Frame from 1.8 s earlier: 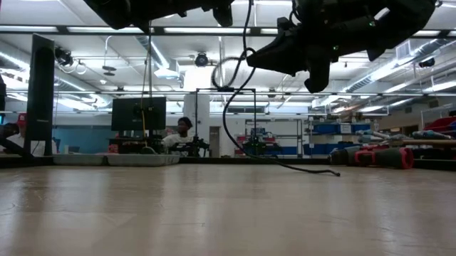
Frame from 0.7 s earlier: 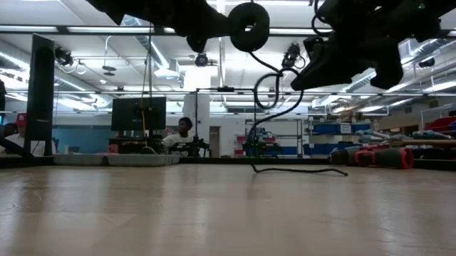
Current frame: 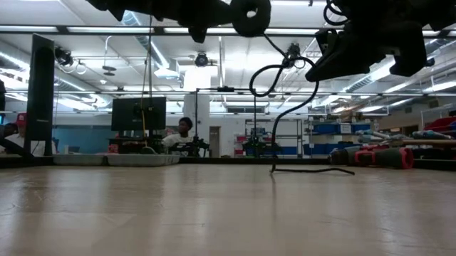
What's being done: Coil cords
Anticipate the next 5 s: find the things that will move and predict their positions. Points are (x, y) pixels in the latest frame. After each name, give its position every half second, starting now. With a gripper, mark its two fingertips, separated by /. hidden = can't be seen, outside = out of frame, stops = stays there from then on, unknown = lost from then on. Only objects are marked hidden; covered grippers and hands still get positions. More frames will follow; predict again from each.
black cord: (291, 101) (288, 103) (283, 119) (291, 130) (289, 130) (284, 129) (288, 122) (292, 114) (295, 107) (296, 98) (296, 94)
black spool: (250, 14) hidden hidden hidden hidden hidden hidden hidden (200, 34) (186, 45) (180, 48)
robot's left gripper: (241, 18)/(241, 18) outside outside outside outside outside outside (216, 23)/(216, 23) (183, 44)/(183, 44) (170, 49)/(170, 49) (166, 44)/(166, 44)
robot's right gripper: (308, 78)/(308, 78) (300, 92)/(299, 91) (289, 114)/(288, 114) (306, 135)/(305, 135) (304, 133)/(304, 133) (311, 142)/(310, 142) (329, 153)/(328, 152) (330, 123)/(330, 123) (327, 99)/(327, 99) (325, 78)/(325, 78) (326, 73)/(326, 73)

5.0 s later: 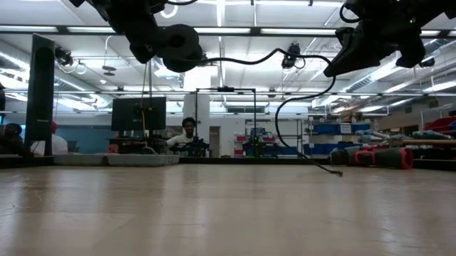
black cord: (296, 94) (296, 96) (288, 81) (284, 78) (281, 72) (263, 82) (259, 83) (267, 86) (288, 84) (284, 82) (288, 68)
black spool: (180, 48) (187, 43) (179, 50) (176, 45) (212, 58) (261, 53) (268, 36) (260, 54) (247, 46) (232, 33) (217, 50)
robot's left gripper: (166, 44)/(166, 44) (173, 39)/(173, 39) (164, 46)/(164, 46) (160, 41)/(160, 41) (192, 57)/(192, 57) (247, 54)/(247, 54) (256, 30)/(256, 30) (245, 61)/(245, 61) (233, 50)/(233, 50) (212, 37)/(212, 37) (197, 49)/(197, 49)
robot's right gripper: (326, 73)/(326, 73) (330, 81)/(330, 81) (311, 56)/(311, 56) (304, 51)/(304, 51) (296, 30)/(296, 30) (276, 47)/(276, 47) (265, 53)/(265, 53) (282, 32)/(282, 32) (311, 46)/(311, 46) (314, 52)/(313, 52) (305, 33)/(304, 33)

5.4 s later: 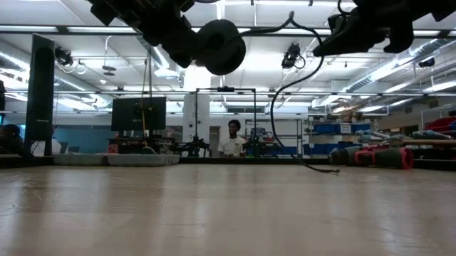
black cord: (289, 80) (289, 77) (290, 74) (286, 71) (270, 72) (252, 74) (235, 85) (265, 95) (275, 96) (257, 87) (241, 79)
black spool: (220, 47) (219, 45) (219, 44) (220, 41) (229, 42) (254, 46) (262, 36) (256, 40) (251, 45) (247, 48) (244, 51)
robot's left gripper: (204, 48)/(204, 48) (213, 20)/(213, 20) (205, 29)/(205, 29) (201, 41)/(201, 41) (204, 39)/(204, 39) (237, 46)/(237, 46) (247, 38)/(247, 38) (241, 50)/(241, 50) (234, 45)/(234, 45) (229, 51)/(229, 51) (228, 52)/(228, 52)
robot's right gripper: (315, 52)/(315, 52) (324, 71)/(324, 71) (321, 47)/(321, 47) (304, 21)/(304, 21) (285, 16)/(285, 16) (262, 35)/(262, 35) (256, 50)/(256, 50) (288, 59)/(288, 59) (301, 79)/(301, 79) (287, 48)/(287, 48) (269, 47)/(269, 47)

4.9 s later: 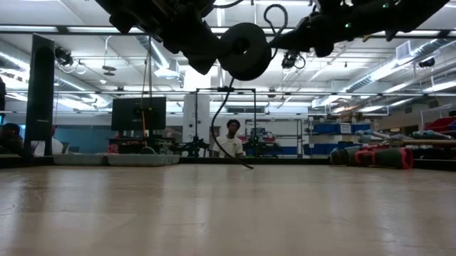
black cord: (242, 79) (240, 79) (231, 92) (234, 104) (242, 112) (260, 111) (273, 101) (266, 88) (248, 80) (248, 86) (247, 87)
black spool: (244, 51) (247, 44) (258, 18) (265, 7) (266, 1) (253, 13) (236, 37) (241, 41) (265, 23) (285, 13) (285, 13)
robot's left gripper: (229, 53)/(229, 53) (230, 46)/(230, 46) (242, 20)/(242, 20) (250, 1)/(250, 1) outside (238, 5)/(238, 5) (220, 45)/(220, 45) (222, 46)/(222, 46) (255, 18)/(255, 18) (271, 8)/(271, 8) (271, 9)/(271, 9)
robot's right gripper: (271, 44)/(271, 44) (260, 53)/(260, 53) (245, 64)/(246, 64) (239, 84)/(239, 84) (253, 108)/(252, 108) (289, 113)/(289, 113) (307, 91)/(307, 91) (282, 36)/(281, 36) (263, 25)/(263, 25) (260, 44)/(259, 44) (258, 51)/(257, 52)

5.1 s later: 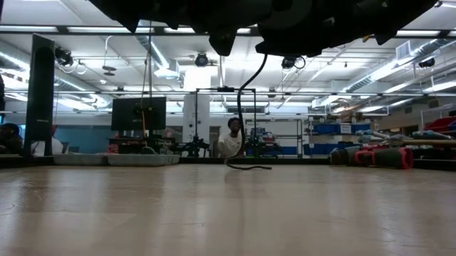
black cord: (247, 87) (247, 87) (246, 88) (246, 88) (246, 86) (246, 83) (249, 83) (262, 97) (266, 107) (258, 110) (253, 108)
black spool: (285, 13) (285, 14) (285, 15) (284, 14) (284, 6) hidden hidden (274, 5) (269, 12) (265, 19) (265, 15)
robot's left gripper: (271, 9)/(271, 9) (271, 9)/(271, 8) (272, 12)/(272, 12) (270, 13)/(270, 13) (267, 15)/(267, 15) outside outside outside (253, 17)/(253, 17) (249, 21)/(249, 21) (249, 8)/(249, 8)
robot's right gripper: (258, 51)/(257, 51) (258, 51)/(258, 51) (258, 53)/(257, 53) (258, 51)/(258, 51) (264, 47)/(264, 47) (253, 20)/(253, 21) (254, 15)/(254, 15) (264, 39)/(263, 40) (270, 53)/(269, 54) (275, 71)/(271, 77) (272, 70)/(269, 74)

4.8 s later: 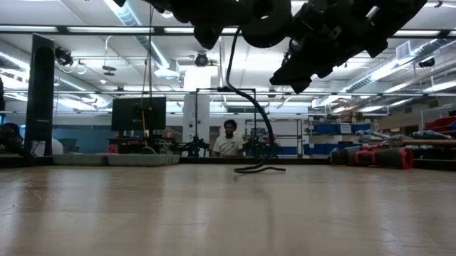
black cord: (252, 111) (254, 104) (254, 103) (254, 102) (255, 102) (256, 101) (256, 100) (256, 99) (255, 98) (266, 102) (279, 98)
black spool: (265, 20) (265, 7) (265, 6) (265, 6) (265, 5) (265, 4) (265, 3) (264, 2) (264, 1) (261, 1) (247, 18)
robot's left gripper: (250, 18)/(250, 18) outside outside outside outside (256, 5)/(256, 5) (258, 0)/(258, 0) outside outside outside (235, 16)/(235, 16)
robot's right gripper: (275, 77)/(272, 82) (270, 40)/(267, 45) (269, 42)/(266, 46) (271, 45)/(267, 49) (270, 85)/(267, 90) (283, 85)/(274, 92) (276, 85)/(268, 91) (268, 82)/(261, 86) (259, 86)/(257, 87) (270, 109)/(270, 109) (294, 101)/(293, 101)

